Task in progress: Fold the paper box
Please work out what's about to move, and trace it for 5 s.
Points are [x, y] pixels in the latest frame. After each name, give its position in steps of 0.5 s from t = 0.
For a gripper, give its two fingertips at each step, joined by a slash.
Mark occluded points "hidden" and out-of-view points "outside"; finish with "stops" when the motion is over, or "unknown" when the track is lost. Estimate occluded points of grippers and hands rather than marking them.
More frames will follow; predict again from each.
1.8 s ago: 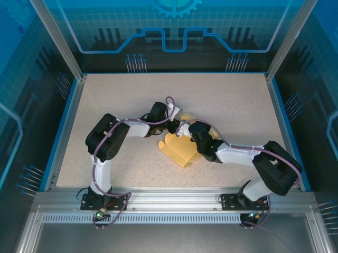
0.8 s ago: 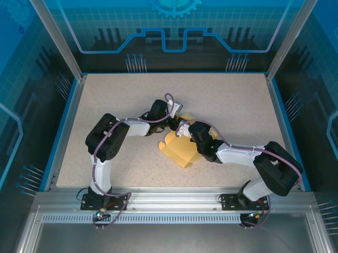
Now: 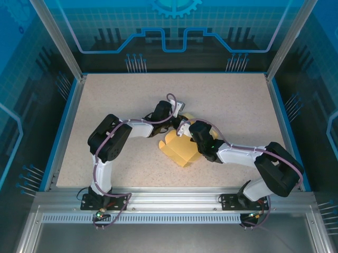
robot's left gripper: [185, 119]/[187, 120] [185, 119]/[187, 119] [179, 120]/[185, 123] [176, 122]/[184, 125] [177, 124]/[184, 128] [180, 123]/[185, 126] [183, 124]/[184, 125] [183, 124]/[184, 124] [178, 122]/[184, 124] [179, 118]/[185, 121] [181, 119]/[185, 120]

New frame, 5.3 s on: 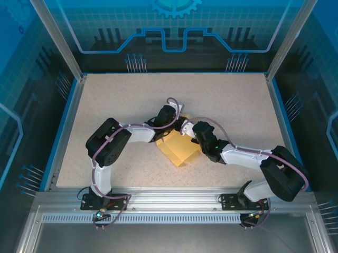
yellow paper box: [185, 139] [184, 142] [184, 143] [184, 143] [183, 141] [182, 138] [181, 136] [180, 134] stops
robot's left gripper: [182, 118]/[186, 119] [177, 120]/[185, 123] [177, 122]/[183, 125] [178, 125]/[182, 127] [180, 125]/[182, 126] [180, 125]/[181, 125] [173, 118]/[173, 118] [169, 118]/[169, 118] stops
robot's right gripper: [198, 124]/[198, 124] [197, 126]/[197, 126] [197, 126]/[197, 126] [198, 126]/[198, 126] [198, 126]/[198, 126] [197, 129]/[200, 124] [195, 120]/[201, 114] [196, 119]/[205, 114] [195, 124]/[203, 120] [189, 123]/[197, 120] [189, 124]/[198, 122]

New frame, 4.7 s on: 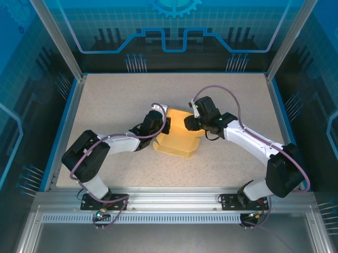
robot's right gripper: [188, 122]/[195, 120] [192, 129]/[201, 127] [196, 136]/[206, 134] [193, 136]/[203, 135] [189, 132]/[198, 131] [185, 132]/[194, 131] [190, 133]/[199, 129] [203, 123]/[212, 119] [214, 125]/[221, 125] [203, 128]/[210, 127] [197, 127]/[203, 125]

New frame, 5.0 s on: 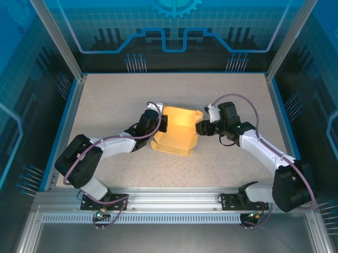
yellow paper box: [177, 130] [178, 129] [178, 129] [178, 129] [178, 129] [178, 129] [180, 129] [181, 129] [184, 130] [181, 130] [179, 130]
robot's right gripper: [197, 127]/[203, 125] [196, 126]/[202, 125] [192, 122]/[198, 121] [194, 122]/[201, 120] [191, 125]/[198, 123] [192, 123]/[200, 122] [197, 122]/[200, 122] [199, 122]/[201, 121] [201, 120]/[203, 119] [198, 121]/[203, 119] [195, 119]/[203, 117]

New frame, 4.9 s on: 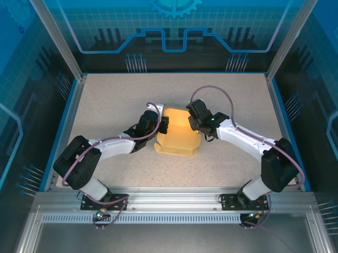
yellow paper box: [179, 130] [181, 130] [183, 129] [180, 130] [178, 132] [177, 135] [176, 138] [175, 141] [177, 139] [182, 140] [186, 139]
robot's left gripper: [166, 117]/[166, 118] [166, 117]/[166, 117] [167, 118]/[167, 118] [166, 118]/[167, 118] [165, 120]/[166, 120] [170, 123]/[170, 123] [169, 128]/[169, 128] [167, 133]/[168, 133] [170, 132]/[170, 133] [175, 132]/[175, 132] [180, 130]/[180, 130]
robot's right gripper: [195, 120]/[204, 117] [197, 117]/[202, 116] [200, 114]/[202, 113] [196, 116]/[203, 113] [188, 116]/[199, 112] [191, 110]/[201, 107] [197, 118]/[207, 115] [198, 123]/[208, 121] [202, 127]/[211, 124] [207, 128]/[217, 126] [212, 131]/[222, 130]

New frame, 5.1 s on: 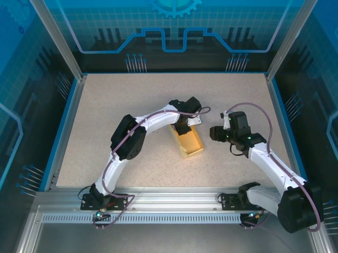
yellow paper box: [187, 139] [187, 140] [183, 137] [182, 135] [182, 134] [182, 133] [181, 132] [181, 131] [182, 129] [181, 124] [181, 124]
robot's left gripper: [181, 129]/[182, 130] [181, 127]/[184, 134] [184, 116]/[190, 125] [182, 105]/[190, 113] [186, 111]/[194, 117] [186, 108]/[194, 113] [184, 106]/[193, 111] stops
robot's right gripper: [212, 131]/[222, 130] [210, 133]/[219, 133] [201, 142]/[209, 141] [193, 146]/[202, 145] [195, 146]/[204, 145] [199, 142]/[208, 141] [200, 142]/[209, 140] [200, 142]/[209, 140] [198, 141]/[207, 138] [193, 129]/[202, 122] [184, 117]/[190, 111]

